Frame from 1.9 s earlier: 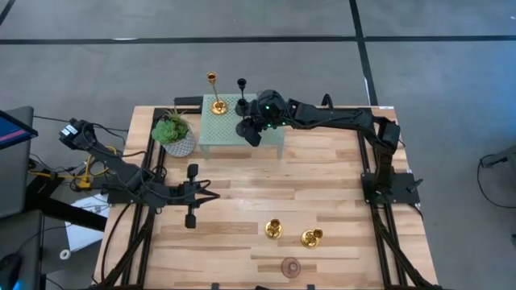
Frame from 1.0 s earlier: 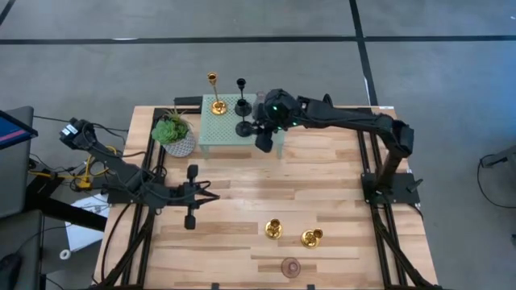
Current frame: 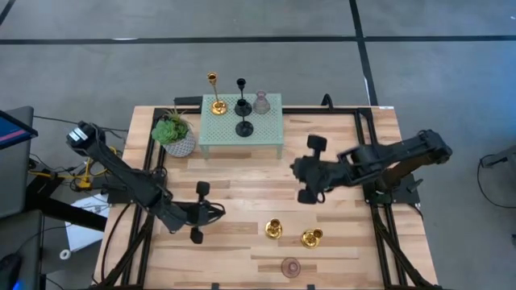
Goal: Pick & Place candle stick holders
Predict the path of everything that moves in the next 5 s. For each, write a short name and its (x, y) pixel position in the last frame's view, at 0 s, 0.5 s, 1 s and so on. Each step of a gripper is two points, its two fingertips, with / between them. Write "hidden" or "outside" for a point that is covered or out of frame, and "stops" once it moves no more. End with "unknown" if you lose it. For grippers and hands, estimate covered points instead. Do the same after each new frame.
robot's left gripper: (225, 212)/(225, 212) (229, 215)/(229, 215) (230, 215)/(230, 215) (230, 206)/(230, 206) (232, 205)/(232, 205) (239, 214)/(239, 215) (251, 216)/(251, 216) (264, 219)/(263, 221) (268, 216)/(265, 225) (271, 217)/(267, 228) (273, 221)/(270, 230)
robot's right gripper: (291, 166)/(291, 166) (298, 178)/(298, 178) (311, 185)/(311, 185) (312, 186)/(312, 186) (310, 187)/(310, 187) (310, 186)/(310, 186) (310, 186)/(310, 186) stops

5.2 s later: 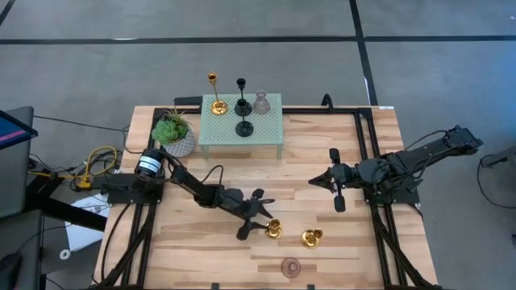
gold candlestick holder: (274, 229) (274, 229) (274, 229) (274, 229) (274, 228) (274, 225) (266, 214) (245, 184) (230, 158) (223, 140) (216, 122)
robot's left gripper: (273, 219)/(269, 229) (274, 223)/(270, 232) (276, 224)/(273, 234) (279, 225)/(276, 234) (277, 227)/(276, 231) (277, 227)/(277, 228) (267, 215)/(267, 216) (248, 185)/(248, 186) (221, 144)/(222, 145) (212, 124)/(212, 125) (214, 119)/(215, 119)

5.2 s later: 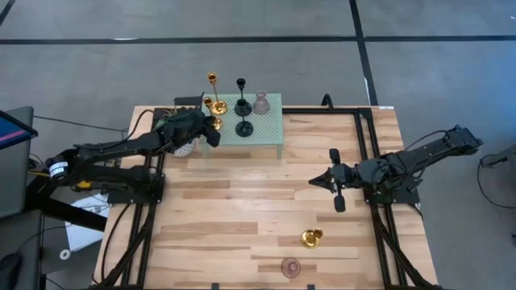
robot's left gripper: (214, 118)/(215, 118) (213, 117)/(214, 118) (213, 118)/(216, 121) (215, 120)/(218, 123) (214, 118)/(218, 122) (214, 119)/(220, 126) (209, 126)/(214, 132) (219, 171)/(218, 178) (220, 203)/(220, 205) (217, 229)/(217, 229) (218, 228)/(218, 229)
robot's right gripper: (309, 182)/(309, 182) (309, 183)/(309, 182) (309, 182)/(309, 182) (309, 182)/(309, 182) (309, 182)/(309, 182) (309, 182)/(309, 182) (309, 182)/(309, 182) (309, 182)/(309, 182) (309, 183)/(309, 183) (309, 183)/(309, 183) (316, 192)/(316, 192)

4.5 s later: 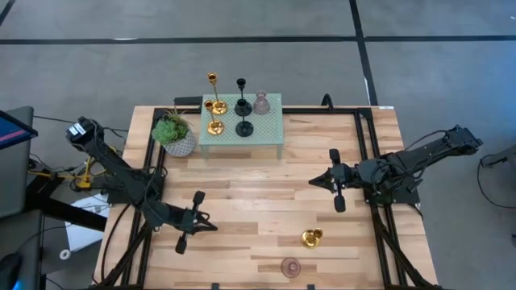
gold candlestick holder: (311, 238) (311, 238) (311, 238) (311, 238) (311, 238) (311, 238) (310, 235) (308, 232) (299, 220) (282, 208) (263, 201)
robot's left gripper: (217, 229)/(217, 229) (218, 228)/(218, 229) (218, 228)/(218, 228) (218, 228)/(218, 229) (218, 228)/(218, 229) (218, 228)/(218, 229) (218, 228)/(218, 229) (218, 228)/(218, 229) (226, 213)/(226, 214) (241, 194)/(241, 204) (251, 184)/(252, 196)
robot's right gripper: (309, 183)/(309, 183) (316, 192)/(316, 192) (330, 211)/(330, 211) (327, 231)/(327, 231) (317, 240)/(317, 240) (312, 242)/(314, 235) (307, 237)/(309, 230) (308, 235)/(308, 235) (298, 222)/(298, 222) (281, 202)/(281, 202) (261, 201)/(261, 201)

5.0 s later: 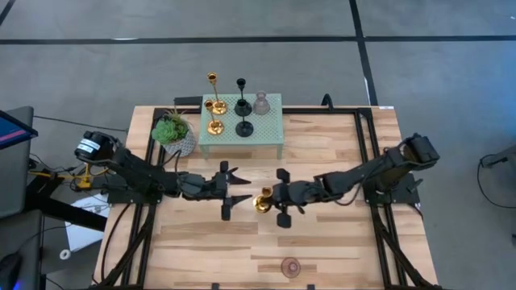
gold candlestick holder: (263, 201) (251, 193) (249, 193) (249, 192) (249, 192) (249, 190) (245, 184) (230, 168) (221, 151) (218, 138) (224, 130)
robot's left gripper: (251, 184)/(252, 196) (251, 185)/(252, 195) (252, 184)/(252, 191) (252, 188)/(252, 188) (252, 188)/(252, 188) (252, 187)/(252, 188) (250, 181)/(250, 182) (231, 165)/(231, 165) (218, 147)/(219, 148) (218, 133)/(218, 133) (226, 125)/(226, 125)
robot's right gripper: (261, 201)/(261, 201) (248, 194)/(248, 194) (246, 194)/(246, 194) (246, 194)/(246, 194) (246, 194)/(246, 194) (249, 196)/(249, 193) (257, 194)/(257, 191) (268, 184)/(268, 183) (272, 182)/(272, 182) (290, 174)/(290, 174) (307, 174)/(307, 174)

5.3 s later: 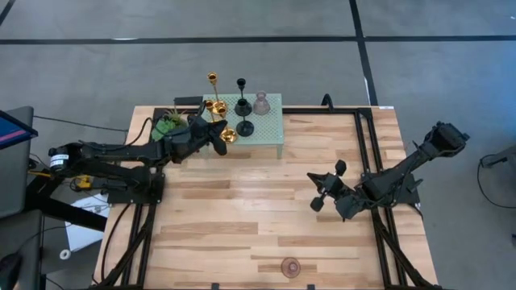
robot's left gripper: (226, 122)/(227, 122) (225, 121)/(225, 121) (224, 120)/(224, 120) (224, 120)/(225, 121) (224, 121)/(227, 124) (224, 121)/(229, 126) (221, 127)/(227, 133) (222, 138)/(225, 143) (230, 144)/(230, 144) (230, 138)/(230, 138) (229, 131)/(229, 131)

